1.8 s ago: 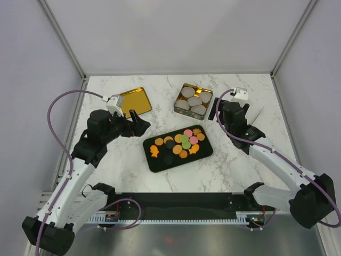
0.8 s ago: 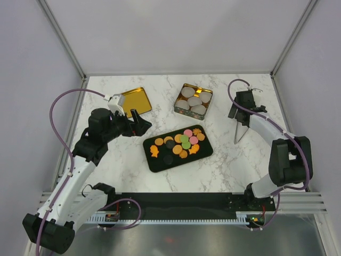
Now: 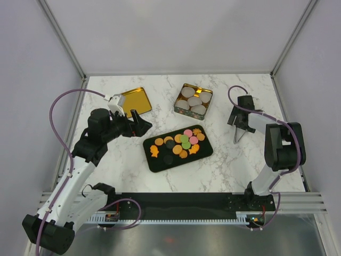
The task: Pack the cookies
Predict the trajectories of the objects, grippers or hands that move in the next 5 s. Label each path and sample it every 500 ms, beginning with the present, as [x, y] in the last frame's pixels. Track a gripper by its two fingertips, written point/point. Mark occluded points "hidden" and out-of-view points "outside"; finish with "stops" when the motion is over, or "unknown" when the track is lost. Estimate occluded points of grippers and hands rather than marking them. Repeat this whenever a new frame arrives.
metal tongs: [245, 122] [239, 120] [231, 112] [205, 125] [185, 140] [182, 149] [182, 151] [182, 152] [182, 151] [190, 124] [192, 107]
robot's right gripper: [233, 124]/[248, 130] [234, 124]/[243, 128] [224, 116]/[236, 119] [205, 120]/[215, 120] [181, 148]/[191, 142] [180, 156]/[189, 149] [180, 157]/[189, 151] [180, 158]/[188, 152] [182, 157]/[188, 152] [184, 133]/[190, 130] [192, 106]/[199, 105]

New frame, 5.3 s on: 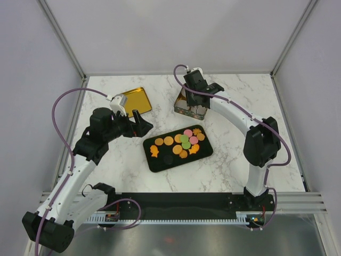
metal tongs: [192, 99] [191, 100] [191, 100] [191, 100] [193, 101] [190, 119] [181, 152] [182, 160] [182, 163] [183, 165] [182, 162]
robot's right gripper: [190, 102]/[197, 101] [190, 104]/[196, 103] [190, 103]/[196, 102] [189, 103]/[197, 102] [188, 103]/[197, 102] [184, 126]/[192, 123] [180, 159]/[187, 154] [183, 167]/[190, 161] [181, 168]/[188, 162] stops

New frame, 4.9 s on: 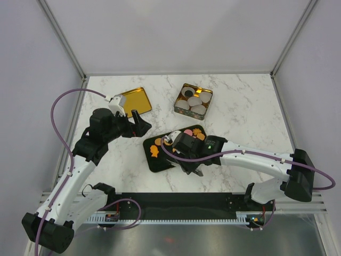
metal tongs: [183, 165] [181, 153] [197, 111] [205, 101] [207, 101] [207, 102] [207, 102] [207, 102] [203, 107] [188, 140] [188, 153]
black round cookie: [168, 159] [167, 144] hidden hidden hidden hidden hidden hidden hidden [205, 97] [205, 97]
robot's right gripper: [183, 170]/[188, 165] [181, 157]/[186, 153] [200, 106]/[207, 105] [205, 101]/[211, 100] [205, 104]/[211, 104] [205, 106]/[212, 106] [205, 106]/[213, 106] [205, 106]/[213, 106] [196, 107]/[204, 106] [185, 148]/[192, 143] [186, 159]/[193, 153]

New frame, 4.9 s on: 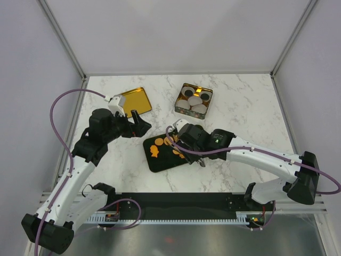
metal tongs: [188, 153] [188, 156] [189, 158] [189, 158] [194, 132] [197, 109] [197, 107] [197, 108] [197, 108] [197, 109] [195, 118]
orange round cookie: [177, 149] [177, 149] [177, 149] [177, 149] [183, 119] hidden hidden hidden hidden hidden [193, 102]
robot's right gripper: [186, 158]/[192, 152] [188, 162]/[195, 155] [188, 164]/[196, 156] [189, 163]/[195, 157] [192, 138]/[198, 134] [196, 112]/[203, 110] [195, 110]/[202, 108] [196, 112]/[202, 110] stops

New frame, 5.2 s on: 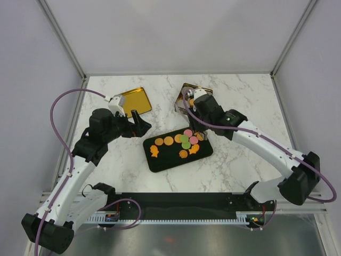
metal tongs: [194, 123] [198, 140] [198, 142] [197, 144] [197, 146] [197, 147] [196, 143] [196, 134] [196, 116] [192, 111] [189, 111]
green round cookie: [184, 139] [184, 139] [184, 139] [184, 138] [185, 138] [185, 138] [185, 132] [184, 121] [187, 104] hidden hidden
robot's right gripper: [190, 126]/[198, 123] [195, 146]/[203, 142] [195, 147]/[202, 143] [194, 149]/[201, 144] [194, 152]/[202, 148] [195, 153]/[202, 149] [196, 151]/[201, 148] [195, 139]/[200, 136] [196, 115]/[202, 113] [190, 116]/[195, 114] [188, 116]/[194, 114]

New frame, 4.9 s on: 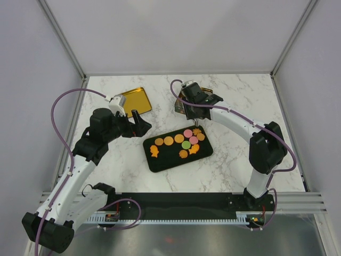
metal tongs: [189, 111] [189, 111] [189, 111] [190, 113] [193, 128] [195, 149] [200, 157] [200, 159] stops
robot's right gripper: [188, 116]/[194, 114] [188, 116]/[195, 114] [187, 116]/[195, 114] [190, 113]/[198, 110] [185, 139]/[192, 135] [194, 156]/[201, 151] [200, 163]/[206, 158] [199, 165]/[206, 160] stops

